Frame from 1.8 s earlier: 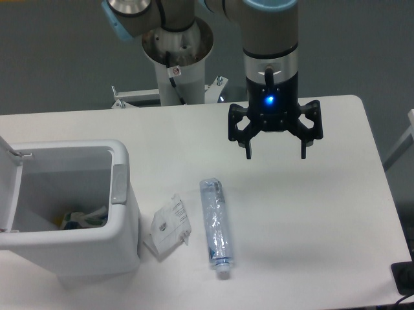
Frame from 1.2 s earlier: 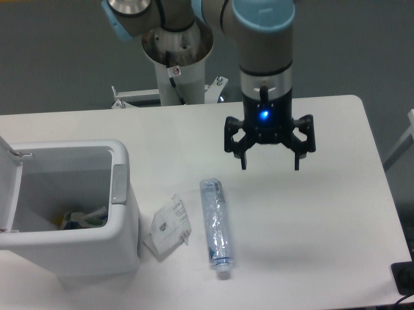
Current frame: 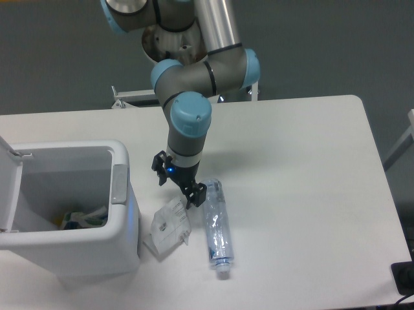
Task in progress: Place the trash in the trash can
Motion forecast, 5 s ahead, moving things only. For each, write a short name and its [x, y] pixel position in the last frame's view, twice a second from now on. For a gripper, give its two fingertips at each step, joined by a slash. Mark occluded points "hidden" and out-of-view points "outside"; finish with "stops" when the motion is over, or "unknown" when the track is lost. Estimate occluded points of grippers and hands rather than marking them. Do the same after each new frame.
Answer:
crumpled white plastic wrapper: [169, 229] [169, 230] [167, 237] [172, 254] [198, 270] [180, 216] [75, 189] [83, 203] [92, 217] stops
gripper: [187, 204]/[162, 183] [184, 214]/[158, 195] [171, 210]/[171, 210] [174, 221]/[174, 221] [211, 249]/[211, 249] [192, 184]/[192, 184] [82, 154]/[82, 154] [100, 161]/[51, 141] [198, 175]/[147, 165] [256, 226]/[214, 228] [240, 252]/[203, 251]

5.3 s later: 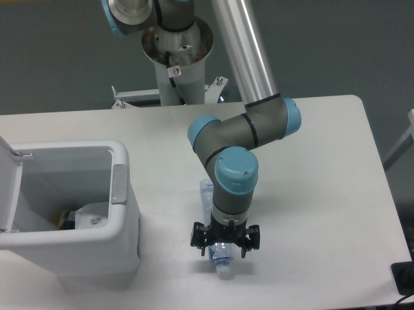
clear plastic bottle: [217, 226] [217, 226] [217, 226] [218, 227] [220, 227] [220, 230] [221, 234] [201, 235] [135, 207] [105, 203] [76, 198]
gripper: [242, 255]/[205, 253] [238, 254]/[202, 252] [237, 251]/[204, 249] [233, 251]/[206, 250] [232, 251]/[207, 250] [230, 251]/[208, 250] [232, 261]/[207, 260] [237, 262]/[200, 263] [135, 235]/[90, 228] [62, 237]/[14, 224] [136, 211]/[71, 203]

